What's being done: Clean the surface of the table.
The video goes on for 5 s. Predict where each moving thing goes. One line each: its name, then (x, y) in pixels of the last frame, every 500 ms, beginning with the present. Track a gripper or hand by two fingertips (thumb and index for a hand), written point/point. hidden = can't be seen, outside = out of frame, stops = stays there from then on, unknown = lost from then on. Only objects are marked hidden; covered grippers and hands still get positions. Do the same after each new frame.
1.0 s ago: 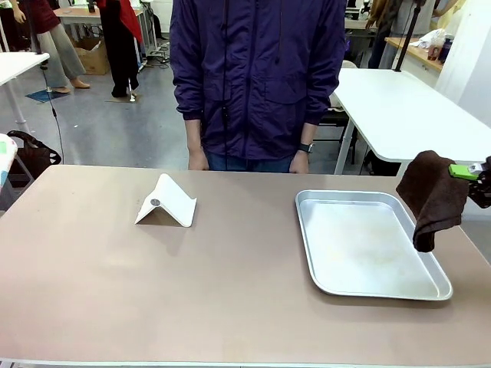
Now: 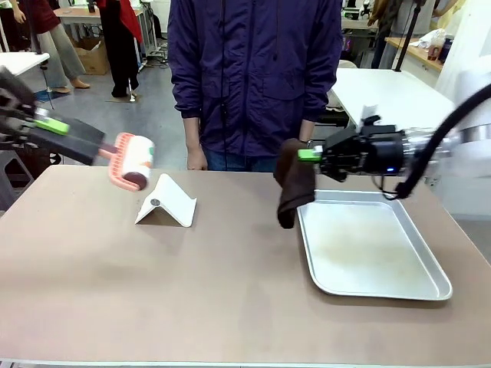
brown cloth: (295, 181) (272, 201) (264, 211) (265, 214) (259, 219) (256, 224) stops
pink lint roller with black handle: (100, 151) (139, 171) (159, 181) (163, 182) (164, 186) (166, 187) (169, 186) (173, 191) stops
hand on the left: (206, 171)/(200, 179) (205, 172)/(199, 180) (206, 172)/(200, 181) (208, 173)/(202, 182) (210, 176)/(204, 185) stops
hand on the right: (288, 173)/(292, 181) (287, 173)/(291, 181) (287, 174)/(292, 183) (290, 176)/(295, 185) (296, 179)/(300, 188) (300, 182)/(305, 191) (301, 182)/(306, 191) (298, 181)/(303, 191) stops
robot's left gripper: (60, 130)/(56, 141) (129, 151)/(123, 158) (148, 165)/(141, 170) (148, 164)/(142, 170) (149, 171)/(142, 176) (153, 166)/(146, 171) (160, 168)/(152, 172) (165, 174)/(158, 178) (171, 169)/(146, 181) (168, 164)/(141, 177) (157, 156)/(126, 173)
robot's right gripper: (303, 159)/(303, 157) (266, 182)/(266, 180) (264, 195)/(264, 193) (266, 196)/(265, 194) (257, 202)/(256, 200) (256, 213)/(254, 212) (256, 217)/(254, 215) (255, 218)/(253, 216) (266, 225)/(250, 207) stops

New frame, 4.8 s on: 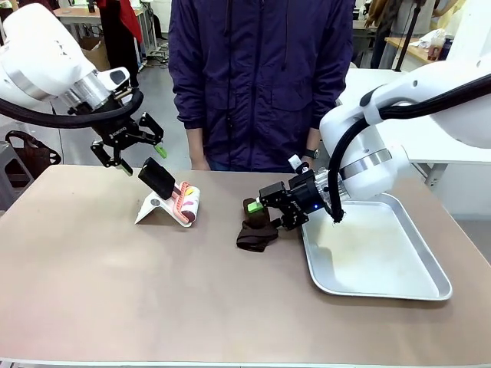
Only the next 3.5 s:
robot's left gripper: (165, 159)/(134, 174) (135, 156)/(107, 176) (80, 174)/(66, 200) (6, 167)/(16, 199) outside outside stops
robot's right gripper: (267, 228)/(249, 210) (277, 218)/(260, 198) (309, 215)/(299, 189) (360, 208)/(367, 172) (433, 195)/(454, 158) (438, 199)/(460, 163) stops

